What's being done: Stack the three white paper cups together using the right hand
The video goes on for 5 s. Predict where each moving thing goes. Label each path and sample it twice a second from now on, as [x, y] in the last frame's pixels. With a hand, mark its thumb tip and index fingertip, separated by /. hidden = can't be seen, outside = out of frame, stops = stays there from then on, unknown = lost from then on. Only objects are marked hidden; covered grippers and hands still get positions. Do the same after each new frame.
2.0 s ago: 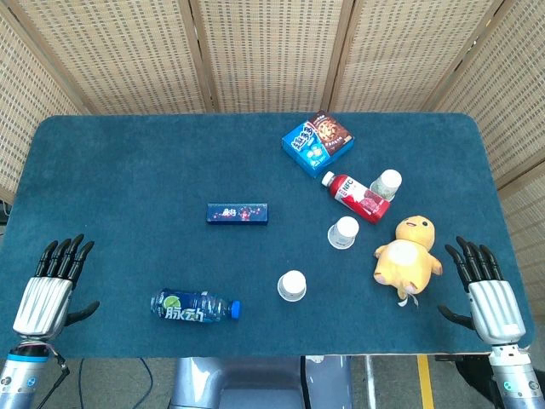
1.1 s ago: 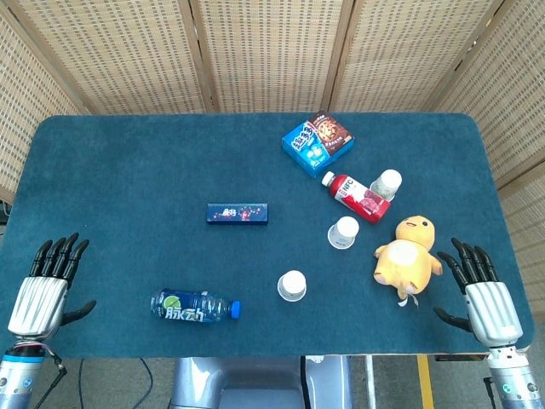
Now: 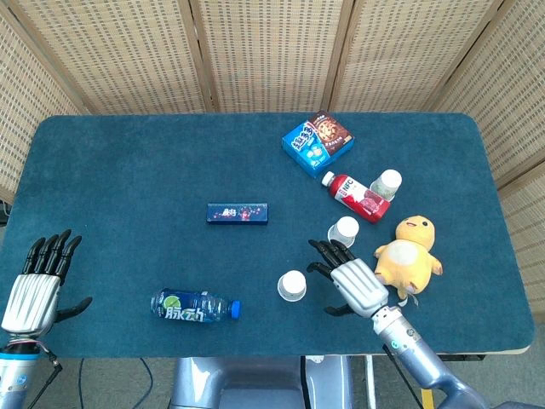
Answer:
white paper cup: [292, 285] [292, 285] [292, 285] [293, 286] [304, 274] [329, 239] [345, 228] [346, 226] [344, 231] stops
right robot hand: [324, 309]/[307, 270] [309, 303]/[292, 263] [307, 300]/[290, 263] [305, 301]/[291, 269] [315, 287]/[305, 261] [338, 254]/[333, 226] [353, 245]/[350, 214] [358, 238]/[354, 200] [366, 229]/[362, 185] [381, 207]/[376, 159] [391, 195]/[390, 140]

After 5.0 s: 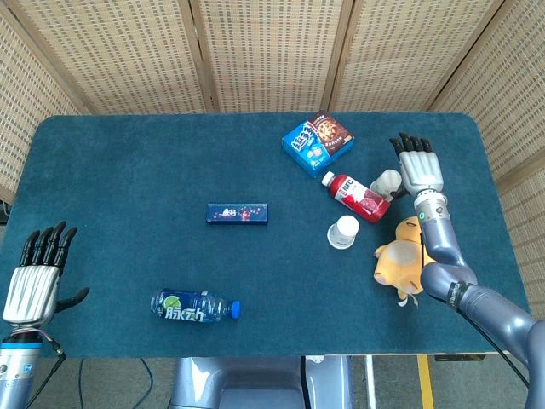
white paper cup with green print: [386, 185] [386, 185] [386, 186] [386, 189] [386, 188] [388, 176] [383, 184] [371, 215] [353, 229] [354, 225] [347, 226]
left robot hand: [89, 288]/[77, 228] [92, 287]/[83, 228] [96, 289]/[89, 228] [96, 288]/[89, 229] [97, 288]/[89, 229] [98, 289]/[90, 230] [99, 293]/[93, 233] [101, 297]/[96, 238] stops
right robot hand: [391, 195]/[390, 140] [394, 194]/[393, 156] [394, 198]/[392, 165] [393, 201]/[392, 175] [393, 199]/[392, 173] [398, 188]/[396, 161] [394, 196]/[392, 168] [384, 228]/[380, 199] [365, 243]/[359, 214] [367, 239]/[362, 210] [366, 239]/[359, 201]

